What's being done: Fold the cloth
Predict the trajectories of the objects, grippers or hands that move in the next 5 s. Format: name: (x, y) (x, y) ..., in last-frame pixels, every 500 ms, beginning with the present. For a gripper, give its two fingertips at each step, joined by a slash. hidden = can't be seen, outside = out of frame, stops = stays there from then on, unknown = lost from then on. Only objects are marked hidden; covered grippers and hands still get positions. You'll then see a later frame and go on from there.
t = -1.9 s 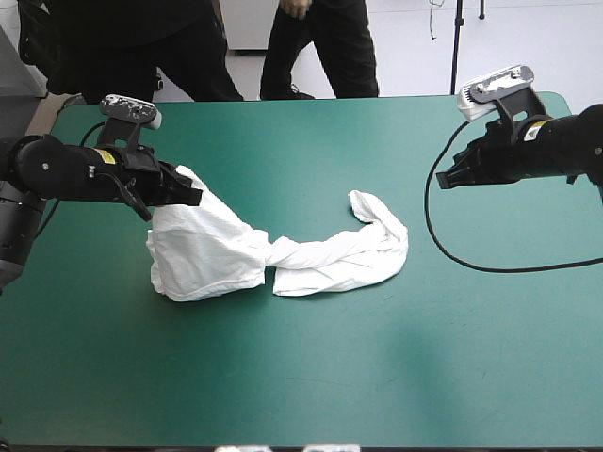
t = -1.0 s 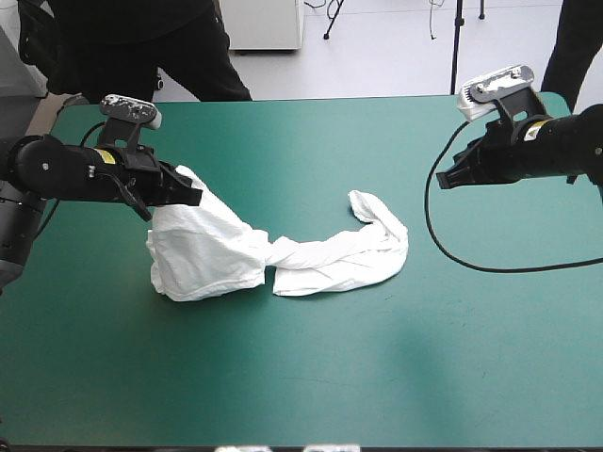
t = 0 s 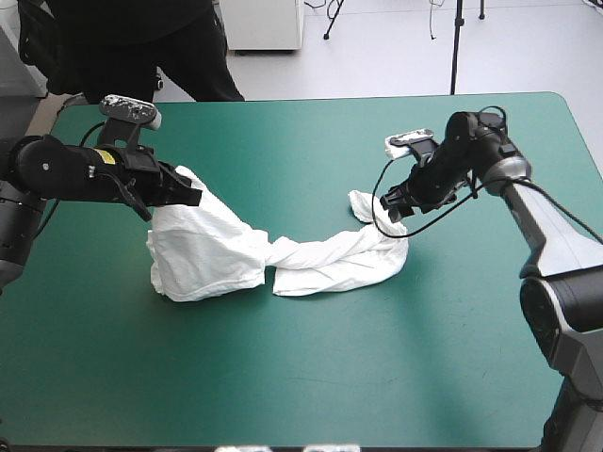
white cloth shirt: (264, 249) (267, 249) (265, 232) (273, 186) (279, 226) (266, 259) (287, 246) (298, 240) (303, 238) stops
left gripper: (190, 181)/(190, 183) (188, 183)/(188, 185) (177, 168)/(178, 171) (142, 128)/(143, 134) (85, 132)/(88, 138) (125, 160)/(127, 166) (194, 159)/(196, 162) (211, 163)/(221, 164) (214, 170)/(234, 170) (210, 177)/(241, 176) (182, 189)/(212, 190)
right gripper: (392, 219)/(416, 212) (398, 231)/(403, 230) (402, 186)/(405, 186) (448, 112)/(451, 111) (534, 131)/(537, 125) (503, 198)/(505, 192) (464, 196)/(466, 194) (457, 191)/(465, 191) (457, 190)/(471, 192) (461, 184)/(485, 187) (485, 175)/(513, 175)

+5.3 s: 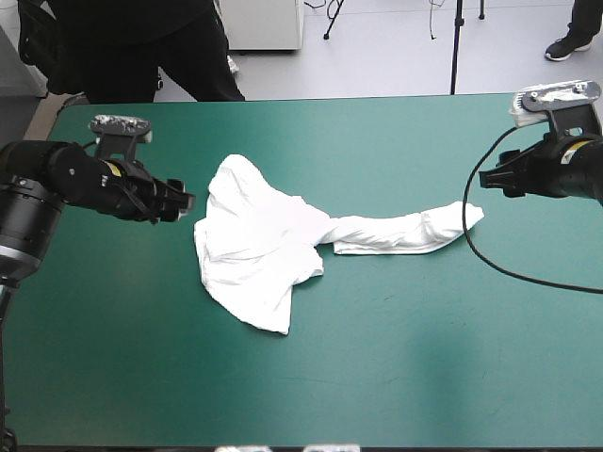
white cloth shirt: (305, 238) (305, 238) (305, 238) (305, 238) (305, 238) (304, 238) (302, 235) (300, 192) (294, 165) (284, 234) (287, 240)
left gripper: (163, 198)/(193, 200) (180, 240)/(206, 242) (196, 249)/(211, 251) (202, 249)/(205, 250) (202, 249)/(205, 250) (203, 248)/(206, 249) (203, 227)/(206, 228) (182, 153)/(185, 155) (141, 113)/(143, 118) (105, 160)/(108, 168) (150, 181)/(153, 186)
right gripper: (501, 169)/(532, 167) (494, 186)/(526, 183) (482, 196)/(513, 193) (477, 210)/(506, 208) (459, 224)/(485, 222) (453, 229)/(467, 228) (454, 214)/(458, 214) (472, 142)/(475, 141) (502, 97)/(505, 94) (514, 170)/(516, 164) (480, 185)/(483, 182)

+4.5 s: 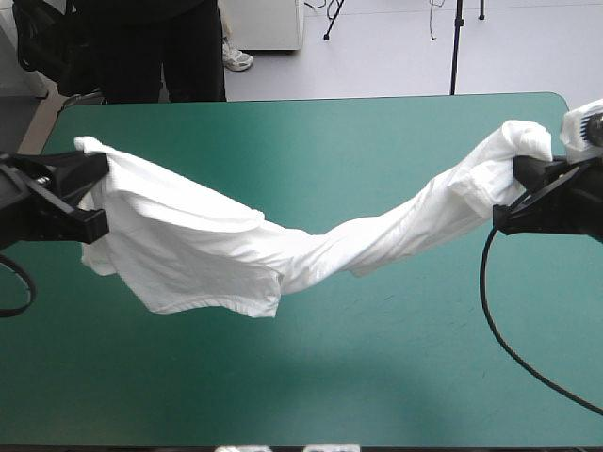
white cloth shirt: (284, 234) (287, 240) (291, 246) stops
left gripper: (105, 160)/(107, 168) (150, 181)/(153, 186) (196, 202)/(198, 204) (200, 205)/(215, 203) (170, 209)/(194, 205) (156, 253)/(182, 252) (163, 266)/(179, 266) (174, 270)/(177, 271) stops
right gripper: (514, 169)/(516, 164) (481, 185)/(483, 181) (447, 200)/(449, 199) (455, 182)/(476, 181) (468, 169)/(496, 167) (473, 161)/(504, 158) (464, 195)/(493, 191) (452, 238)/(479, 235) (432, 247)/(456, 245) (434, 245)/(454, 245) (436, 235)/(445, 235)

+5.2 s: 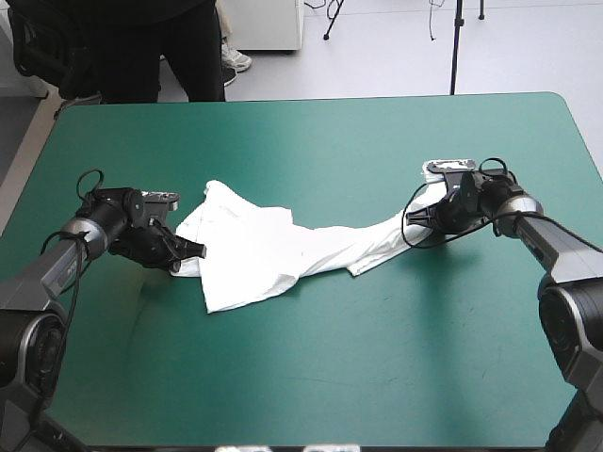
white cloth shirt: (291, 245) (287, 244) (309, 188) (319, 173) (311, 230) (336, 255) (324, 244) (311, 234) stops
left gripper: (174, 270)/(177, 271) (168, 257)/(171, 258) (126, 156)/(129, 161) (103, 110)/(107, 117) (116, 162)/(119, 168) (168, 206)/(170, 209) (191, 197)/(193, 199) (213, 189)/(216, 189) (198, 188)/(214, 188) (177, 201)/(203, 200) (166, 253)/(197, 254)
right gripper: (436, 230)/(440, 230) (437, 209)/(440, 209) (508, 131)/(511, 128) (550, 109)/(553, 104) (539, 187)/(542, 181) (499, 209)/(502, 207) (471, 205)/(474, 203) (442, 201)/(445, 200) (464, 190)/(480, 187) (489, 177)/(515, 174) (502, 172)/(530, 170)

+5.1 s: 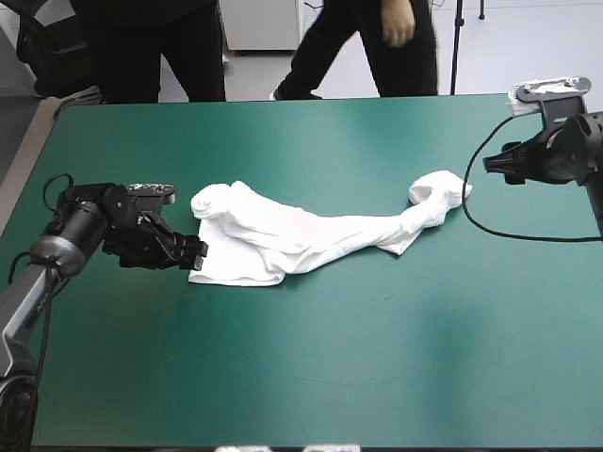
white cloth shirt: (311, 232) (311, 232) (311, 232) (311, 232) (312, 231) (317, 229) (342, 196) (309, 168) (290, 255) (302, 257) (313, 259)
left gripper: (166, 266)/(198, 268) (180, 276)/(205, 275) (188, 275)/(203, 274) (195, 273)/(200, 273) (197, 266)/(200, 266) (200, 231)/(203, 232) (182, 140)/(184, 143) (73, 56)/(76, 65) outside outside outside
right gripper: (504, 171)/(532, 169) (500, 170)/(530, 168) (479, 180)/(507, 180) (457, 192)/(484, 193) (464, 188)/(468, 189) (476, 172)/(478, 173) (501, 130)/(504, 130) (581, 48)/(584, 43) outside outside outside

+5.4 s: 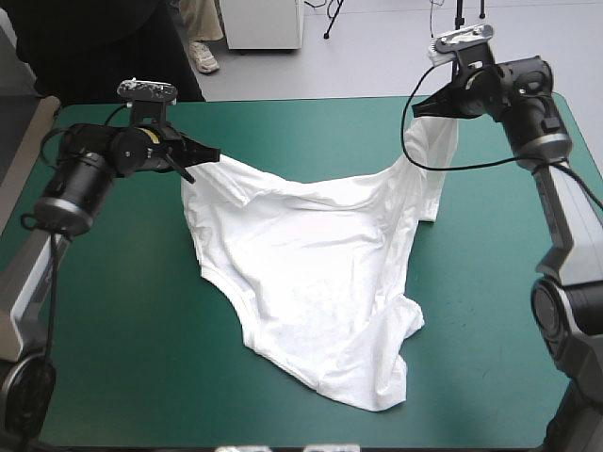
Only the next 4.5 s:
left gripper: (201, 162)/(204, 163) (183, 166)/(196, 166) (165, 170)/(188, 169) (163, 192)/(187, 191) (170, 214)/(195, 214) (180, 227)/(199, 227) (190, 225)/(193, 225) (192, 225)/(194, 225) (193, 225)/(196, 225) (190, 216)/(193, 216)
right gripper: (443, 112)/(446, 111) (465, 109)/(481, 106) (485, 108)/(514, 104) (453, 222)/(480, 205) (438, 265)/(461, 242) (421, 308)/(437, 280) (396, 382)/(398, 344) (384, 400)/(385, 368) (381, 401)/(381, 387) (384, 377)/(385, 374)

